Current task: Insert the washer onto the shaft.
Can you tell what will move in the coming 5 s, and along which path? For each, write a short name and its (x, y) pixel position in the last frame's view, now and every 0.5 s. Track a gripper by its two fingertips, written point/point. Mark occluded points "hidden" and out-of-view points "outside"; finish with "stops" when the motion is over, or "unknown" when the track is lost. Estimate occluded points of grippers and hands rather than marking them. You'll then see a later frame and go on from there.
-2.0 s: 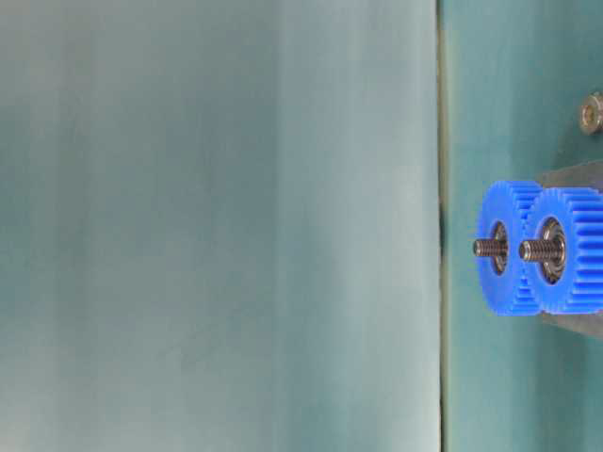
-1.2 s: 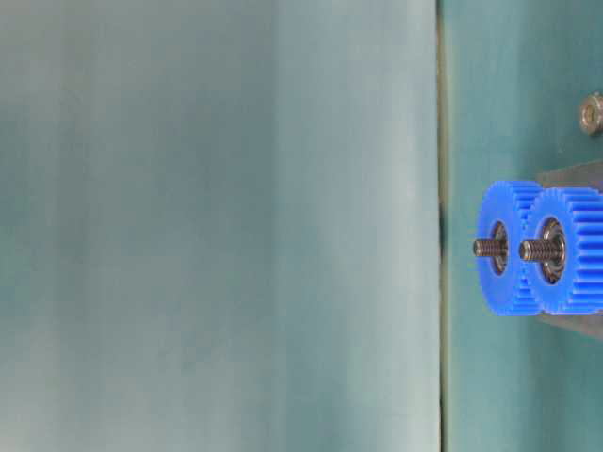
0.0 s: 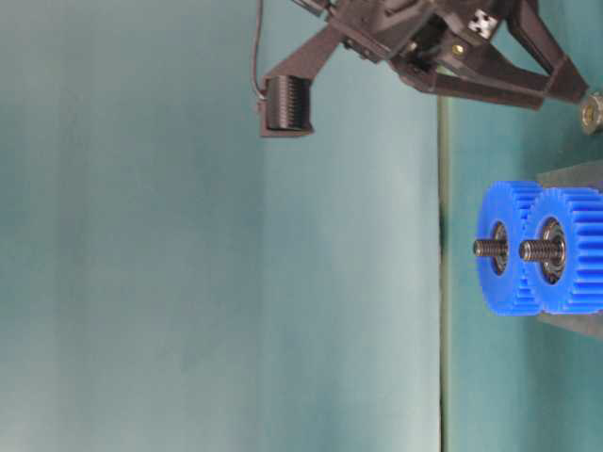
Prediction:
metal washer: (593, 113) (593, 113) (593, 115) hidden hidden (460, 248) (475, 255) (480, 249) (481, 248) (490, 248) (497, 248)
robot's right gripper: (601, 106)/(556, 114) outside/(586, 125) outside (537, 163)/(521, 164) (459, 235)/(448, 232) (493, 263)/(479, 260) (508, 271)/(493, 267) (508, 263)/(494, 259) (508, 262)/(494, 258) (516, 263)/(482, 252) (487, 183)/(454, 185)

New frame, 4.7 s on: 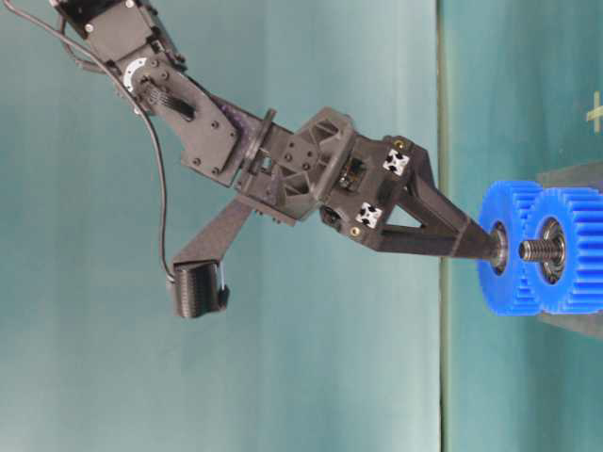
metal washer: hidden hidden hidden hidden hidden hidden (519, 178) (508, 248) (530, 250) (532, 251) (551, 251)
robot's right gripper: (516, 263)/(478, 251) (500, 117)/(464, 135) outside/(598, 106) outside outside outside (515, 202)/(498, 207) (541, 257)/(522, 258) (566, 255)/(544, 257) (567, 255)/(545, 257) (583, 253)/(527, 257)

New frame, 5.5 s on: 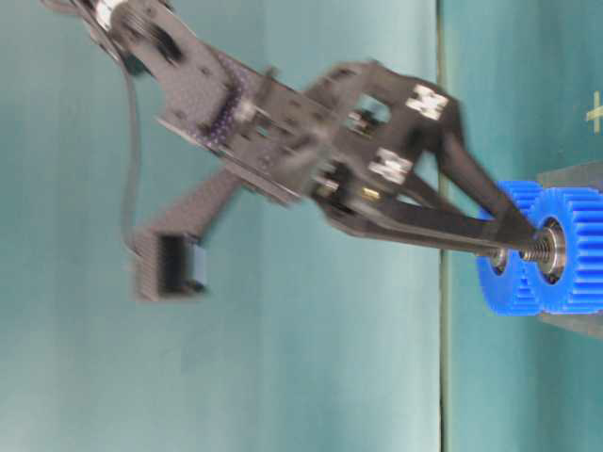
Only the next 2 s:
robot's right gripper: (557, 253)/(506, 256) (469, 179)/(436, 188) (428, 126)/(402, 143) (406, 80)/(382, 103) (407, 53)/(384, 80)

